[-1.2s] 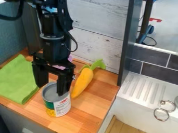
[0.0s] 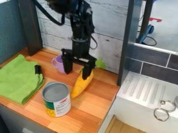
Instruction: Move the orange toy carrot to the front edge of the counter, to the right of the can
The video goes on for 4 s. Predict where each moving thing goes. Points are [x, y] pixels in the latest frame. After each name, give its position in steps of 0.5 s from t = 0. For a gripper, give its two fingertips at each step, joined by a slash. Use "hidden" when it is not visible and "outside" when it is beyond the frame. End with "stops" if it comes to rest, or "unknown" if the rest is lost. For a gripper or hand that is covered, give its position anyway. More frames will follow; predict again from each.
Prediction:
orange toy carrot: [85, 78] [85, 78] [86, 73] [88, 77] [92, 92] [91, 110] [90, 113] [91, 112] [93, 112]
black robot gripper: [68, 73]/[85, 79] [73, 82]/[88, 88] [76, 81]/[88, 85] [78, 85]/[90, 88] [80, 99]/[93, 104] [80, 116]/[93, 123] [79, 120]/[92, 126] [74, 117]/[93, 126] [63, 107]/[86, 118]

